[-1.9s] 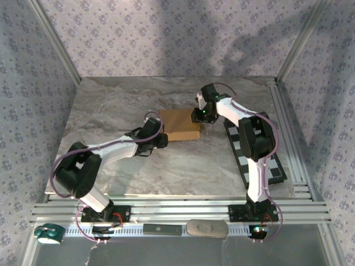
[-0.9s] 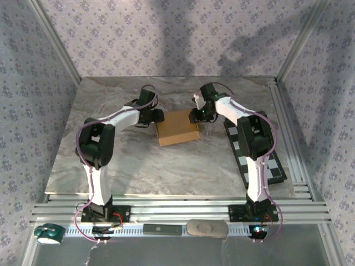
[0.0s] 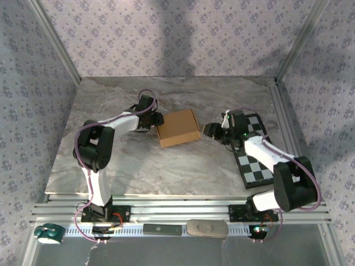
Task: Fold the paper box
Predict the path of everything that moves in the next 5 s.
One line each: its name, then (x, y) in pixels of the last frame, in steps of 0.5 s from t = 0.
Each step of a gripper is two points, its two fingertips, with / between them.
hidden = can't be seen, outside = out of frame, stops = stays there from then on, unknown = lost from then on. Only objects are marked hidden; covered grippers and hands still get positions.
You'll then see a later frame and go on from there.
brown cardboard box: (178, 127) (178, 127) (178, 126) (178, 125) (178, 126) (178, 126) (178, 123) (179, 121) (182, 122) stops
robot's left gripper: (155, 123)/(161, 121) (155, 123)/(161, 121) (155, 123)/(161, 121) (153, 122)/(159, 121) (154, 123)/(160, 121) (154, 123)/(160, 121) (155, 122)/(160, 121) (155, 124)/(161, 122) (162, 132)/(167, 131) (169, 137)/(175, 136) (170, 137)/(175, 135)
robot's right gripper: (204, 130)/(212, 135) (195, 130)/(201, 136) (194, 125)/(199, 131) (193, 122)/(197, 128) (195, 129)/(200, 135) (193, 130)/(198, 135) (194, 124)/(198, 129) (193, 117)/(198, 122) (195, 114)/(199, 118) (194, 112)/(198, 116) (192, 120)/(197, 125)

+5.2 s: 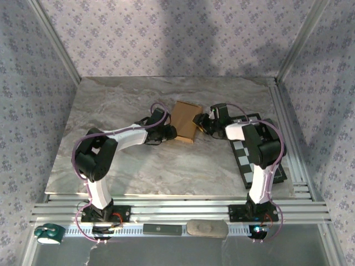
brown cardboard box: (185, 122) (187, 122) (192, 128) (192, 132) (192, 134) (192, 134) (192, 133) stops
robot's left gripper: (170, 137)/(175, 135) (169, 136)/(174, 134) (170, 133)/(174, 132) (170, 132)/(175, 131) (162, 133)/(170, 132) (172, 149)/(174, 149) (179, 154)/(181, 154) (181, 151)/(181, 151) (169, 152)/(178, 152) (170, 147)/(177, 141) (174, 146)/(177, 139)
robot's right gripper: (192, 121)/(196, 126) (190, 126)/(195, 131) (184, 140)/(190, 145) (181, 142)/(186, 147) (184, 140)/(192, 142) (190, 116)/(196, 117) (181, 117)/(186, 118) stops

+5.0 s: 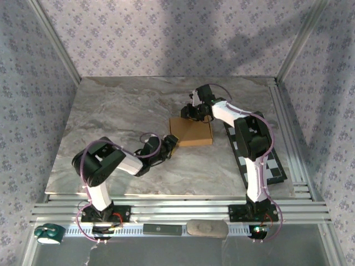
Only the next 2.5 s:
robot's left gripper: (174, 146)/(177, 139) (168, 143)/(174, 133) (134, 134)/(148, 125) (95, 143)/(114, 135) (93, 137)/(112, 132) (96, 131)/(114, 127)
robot's right gripper: (181, 117)/(185, 118) (183, 117)/(190, 118) (224, 113)/(243, 117) (237, 135)/(257, 137) (236, 128)/(256, 129) (237, 127)/(256, 128)

